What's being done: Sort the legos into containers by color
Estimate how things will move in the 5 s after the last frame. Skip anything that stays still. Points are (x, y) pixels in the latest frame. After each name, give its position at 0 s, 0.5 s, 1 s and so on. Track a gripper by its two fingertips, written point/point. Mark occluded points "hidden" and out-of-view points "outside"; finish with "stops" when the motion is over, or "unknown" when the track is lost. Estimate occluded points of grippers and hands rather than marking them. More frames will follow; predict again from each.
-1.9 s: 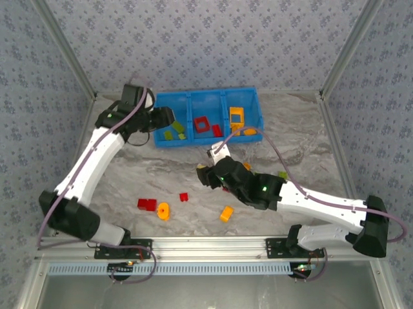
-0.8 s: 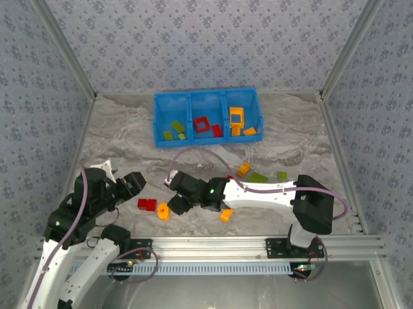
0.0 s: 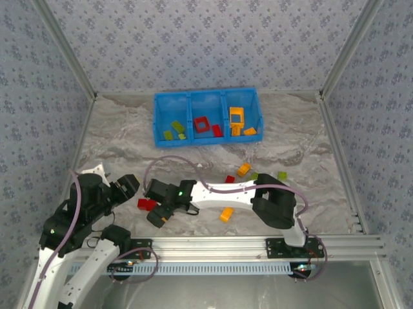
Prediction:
orange oval lego: (164, 211) hidden hidden hidden hidden hidden hidden hidden hidden hidden (248, 114)
robot's left gripper: (125, 186)/(136, 179) (125, 185)/(136, 178) (125, 185)/(137, 178) (126, 184)/(138, 177) (128, 184)/(139, 177) (149, 175)/(160, 169) (198, 158)/(210, 157) (209, 150)/(222, 149) (210, 152)/(223, 151) (234, 169)/(248, 169) (244, 180)/(266, 187)
robot's right gripper: (155, 217)/(171, 198) (156, 219)/(172, 203) (162, 212)/(176, 201) (164, 205)/(176, 197) (167, 201)/(175, 196) (190, 160)/(199, 157) (241, 122)/(249, 123) (243, 118)/(251, 118) (237, 115)/(250, 114) (260, 129)/(275, 131) (275, 160)/(298, 164)

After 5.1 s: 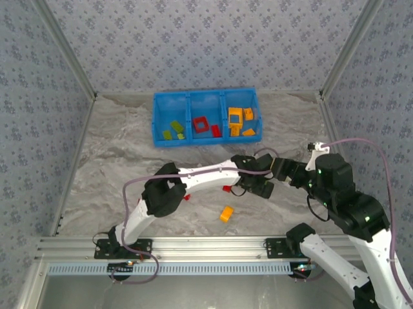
robot's left gripper: (243, 183)/(265, 191) (245, 182)/(265, 191) (248, 183)/(260, 189) (202, 149)/(217, 150) (166, 125)/(179, 122) (168, 108)/(180, 105) (168, 114)/(181, 111) (167, 115)/(181, 112) (165, 94)/(174, 93) (184, 139)/(195, 141) (181, 172)/(193, 176)
robot's right gripper: (276, 160)/(298, 165) (281, 163)/(303, 168) (282, 165)/(303, 170) (246, 167)/(265, 164) (183, 169)/(202, 157) (182, 156)/(202, 147) (183, 153)/(203, 145) (184, 153)/(204, 145) (198, 151)/(218, 144) (239, 157)/(253, 159) (235, 167)/(250, 174)

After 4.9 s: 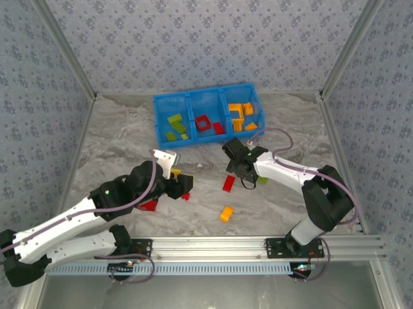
robot's left gripper: (180, 173)/(192, 177) (184, 172)/(197, 176) (199, 159)/(213, 164) (211, 141)/(226, 143) (210, 140)/(225, 142) (186, 153)/(201, 152) (134, 194)/(152, 188) (134, 210)/(150, 202) (135, 208)/(148, 203) (136, 205)/(146, 201) (141, 192)/(148, 189)
robot's right gripper: (235, 168)/(250, 175) (238, 167)/(246, 172) (246, 144)/(252, 147) (249, 119)/(254, 120) (243, 121)/(256, 121) (243, 113)/(257, 114) (206, 186)/(218, 179) (193, 194)/(206, 186) (184, 198)/(196, 189) (181, 200)/(192, 190) (185, 192)/(196, 183)

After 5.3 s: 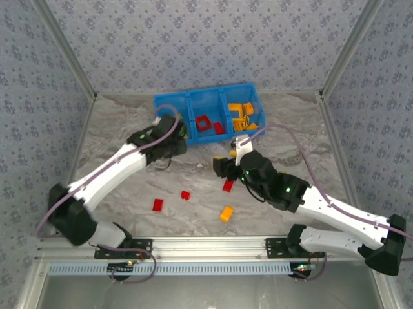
robot's left gripper: (173, 148)/(180, 146) (208, 119)/(214, 118) (204, 129)/(216, 128) (200, 116)/(212, 114) (194, 151)/(207, 152) (170, 186)/(182, 189) (170, 185)/(182, 188) (177, 178)/(190, 181) (209, 148)/(222, 150) (222, 142)/(235, 144) (219, 145)/(232, 147)
robot's right gripper: (215, 158)/(230, 153) (228, 145)/(244, 143) (231, 144)/(248, 143) (247, 145)/(264, 147) (244, 164)/(258, 167) (227, 207)/(242, 214) (221, 211)/(231, 217) (229, 192)/(235, 196) (245, 121)/(252, 122) (248, 117)/(254, 117) (243, 107)/(256, 107)

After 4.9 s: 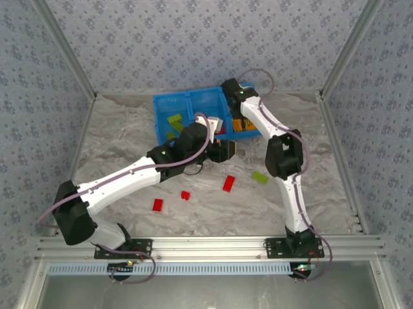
long green lego brick: (259, 178) (259, 178) (259, 178) (259, 178) (260, 178) (260, 178) (259, 179) (257, 180) (253, 179) (246, 176) (238, 172)
robot's left gripper: (221, 143)/(234, 145) (218, 152)/(231, 152) (249, 168)/(266, 167) (249, 176)/(265, 173) (253, 180)/(265, 171) (253, 182)/(260, 174) (251, 181)/(256, 175) (250, 182)/(256, 174) (245, 182)/(250, 177) (241, 183)/(245, 179) (231, 169)/(236, 165)
robot's right gripper: (243, 114)/(256, 113) (257, 107)/(273, 109) (266, 163)/(280, 163) (270, 165)/(284, 165) (272, 163)/(287, 163) (275, 164)/(290, 165) (275, 165)/(289, 165) (275, 166)/(290, 166) (275, 167)/(290, 167) (274, 167)/(289, 167) (271, 165)/(286, 165)

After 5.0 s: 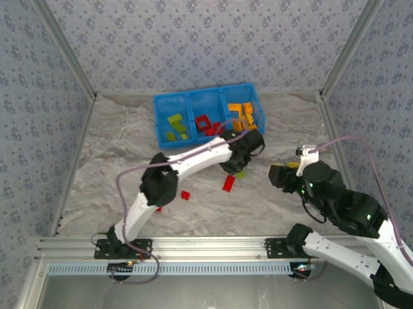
long green lego brick: (238, 172) (208, 149) (178, 126) (170, 126) (168, 126) hidden (167, 127) stops
robot's left gripper: (231, 170)/(236, 166) (166, 126)/(171, 123) (163, 116)/(168, 114) (161, 120)/(169, 118) (158, 115)/(169, 113) (162, 137)/(176, 135) (166, 167)/(179, 168) (168, 168)/(180, 170) (166, 172)/(178, 173) (167, 168)/(179, 167) (178, 146)/(190, 144)
robot's right gripper: (271, 165)/(286, 165) (209, 162)/(224, 154) (190, 150)/(206, 143) (189, 151)/(205, 145) (204, 159)/(220, 155) (227, 182)/(242, 186) (222, 182)/(235, 187) (218, 180)/(232, 184) (222, 181)/(232, 185) (216, 152)/(223, 153) (212, 120)/(219, 120)

